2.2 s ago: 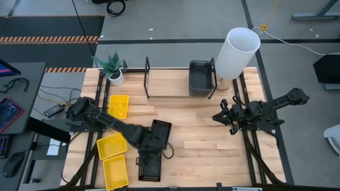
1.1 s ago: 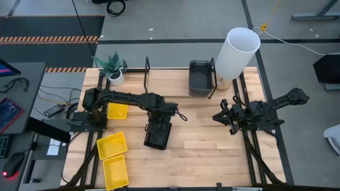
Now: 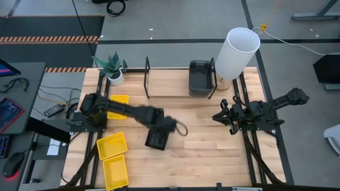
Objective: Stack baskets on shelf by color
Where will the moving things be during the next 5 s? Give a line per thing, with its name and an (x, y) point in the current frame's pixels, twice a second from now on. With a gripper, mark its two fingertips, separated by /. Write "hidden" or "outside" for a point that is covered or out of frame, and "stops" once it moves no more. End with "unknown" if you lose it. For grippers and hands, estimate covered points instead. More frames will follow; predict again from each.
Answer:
black basket: (159, 135) (159, 135) (159, 135) (159, 133) (158, 129) (168, 99) (174, 81) (177, 79) stops
black basket: (159, 135) (159, 135) (159, 135) (159, 134) (158, 130) (168, 99) (174, 82) (177, 79) stops
robot's left gripper: (160, 127)/(159, 133) (158, 137)/(156, 148) (158, 141)/(156, 151) (157, 143)/(156, 148) (158, 140)/(158, 141) (167, 111)/(167, 111) (174, 93)/(174, 94) (178, 90)/(178, 91) (178, 88)/(179, 94) (171, 92)/(171, 96) (154, 129)/(154, 132)

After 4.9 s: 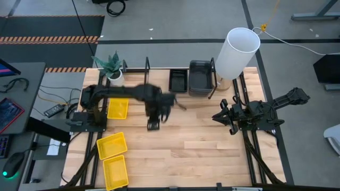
yellow basket: (115, 172) (115, 172) (115, 172) (115, 172) (115, 172) (116, 169) (116, 167) (116, 162) (109, 150) (109, 148) (112, 148)
robot's left gripper: (156, 122)/(156, 125) (147, 145)/(147, 147) (129, 158)/(129, 159) (129, 163)/(125, 169) (130, 169)/(124, 175) (129, 170)/(126, 173) (129, 170)/(129, 170) (120, 149)/(120, 149) (111, 139)/(111, 139) (109, 135)/(109, 135) (112, 137)/(113, 141)

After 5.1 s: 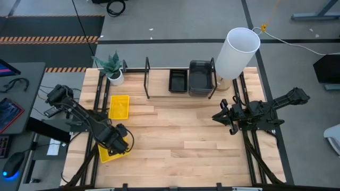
yellow basket: (113, 149) (113, 148) (113, 148) (113, 148) (113, 148) (113, 148) (113, 148) (113, 148) (113, 147) (114, 148) (124, 140)
yellow basket: (113, 149) (113, 149) (113, 149) (113, 149) (113, 149) (113, 149) (113, 149) (113, 149) (113, 148) (114, 149) (124, 140)
yellow basket: (119, 107) (119, 107) (119, 107) (118, 107) (120, 105) (126, 109) (119, 132) (110, 147) (113, 146) (114, 147) (124, 139)
robot's left gripper: (111, 136)/(113, 142) (121, 118)/(123, 121) (128, 104)/(132, 107) (126, 107)/(130, 110) (128, 109)/(128, 109) (131, 112)/(131, 112) (125, 139)/(125, 140) (110, 153)/(110, 154) (113, 156)/(113, 157) (117, 154)/(119, 160) (132, 149)/(133, 155)

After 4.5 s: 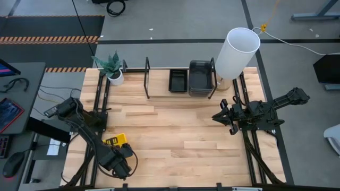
yellow basket: (114, 148) (124, 140) (133, 131) (137, 125) (137, 125) (137, 125) (143, 122) (156, 115) (160, 112) (159, 126) (158, 133)
yellow basket: (114, 149) (124, 140) (133, 131) (137, 126) (137, 126) (137, 126) (143, 123) (156, 115) (160, 113) (159, 127) (158, 133)
yellow basket: (114, 147) (124, 139) (133, 130) (137, 125) (137, 125) (137, 125) (143, 122) (156, 114) (160, 112) (159, 126) (158, 132)
robot's left gripper: (117, 154)/(119, 160) (132, 149)/(133, 155) (151, 116)/(153, 121) (150, 126)/(151, 133) (137, 134)/(137, 140) (135, 135)/(134, 141) (139, 136)/(139, 138) (162, 120)/(162, 121) (163, 118)/(163, 119) (160, 140)/(160, 141) (158, 142)/(158, 150)

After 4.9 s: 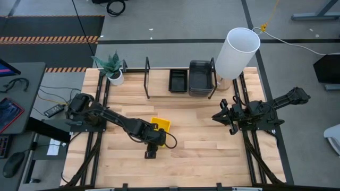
yellow basket: (158, 133) (158, 132) (158, 131) (157, 129) (161, 110) (165, 85) (163, 81) (162, 82) stops
yellow basket: (158, 133) (158, 133) (158, 132) (157, 130) (161, 110) (165, 86) (163, 82) (162, 82) (161, 83) stops
yellow basket: (158, 132) (158, 132) (158, 131) (157, 129) (161, 109) (165, 85) (163, 81) (162, 81) (161, 82) stops
robot's left gripper: (158, 143)/(158, 149) (157, 144)/(157, 150) (154, 143)/(154, 145) (155, 141)/(155, 142) (164, 124)/(164, 124) (164, 100)/(164, 100) (163, 88)/(163, 89) (158, 92)/(158, 92) (161, 95)/(161, 95) (160, 93)/(160, 93) (159, 93)/(159, 96)

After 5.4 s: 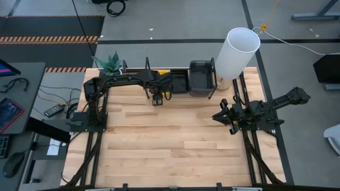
robot's left gripper: (159, 90)/(160, 96) (171, 90)/(171, 95) (154, 106)/(154, 109) (141, 114)/(141, 116) (139, 112)/(139, 114) (140, 115)/(140, 117) (133, 118)/(132, 120) (129, 120)/(129, 122) stops
robot's right gripper: (213, 118)/(212, 117) (213, 118)/(212, 117) (213, 118)/(212, 117) (213, 118)/(212, 116) (209, 113)/(209, 112) stops

